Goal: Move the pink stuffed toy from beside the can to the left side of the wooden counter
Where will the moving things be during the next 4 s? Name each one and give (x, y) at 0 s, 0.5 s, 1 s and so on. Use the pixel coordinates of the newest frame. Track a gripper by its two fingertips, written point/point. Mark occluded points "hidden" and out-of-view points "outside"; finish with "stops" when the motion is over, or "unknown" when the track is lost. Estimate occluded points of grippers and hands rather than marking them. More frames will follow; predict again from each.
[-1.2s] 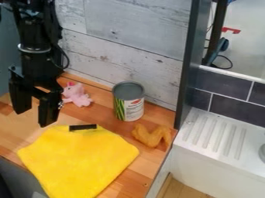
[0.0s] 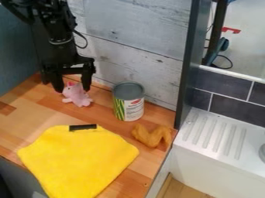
pink stuffed toy: (77, 95) (77, 95) (72, 97) (61, 99) (39, 106) (10, 120) (1, 130) stops
black robot gripper: (60, 92)/(87, 91) (61, 93)/(88, 89) (63, 103)/(81, 98) (55, 106)/(67, 102) (33, 111)/(45, 108) (4, 124)/(15, 121) (0, 134)/(4, 132) (0, 134)/(9, 131) (0, 120)/(14, 117)

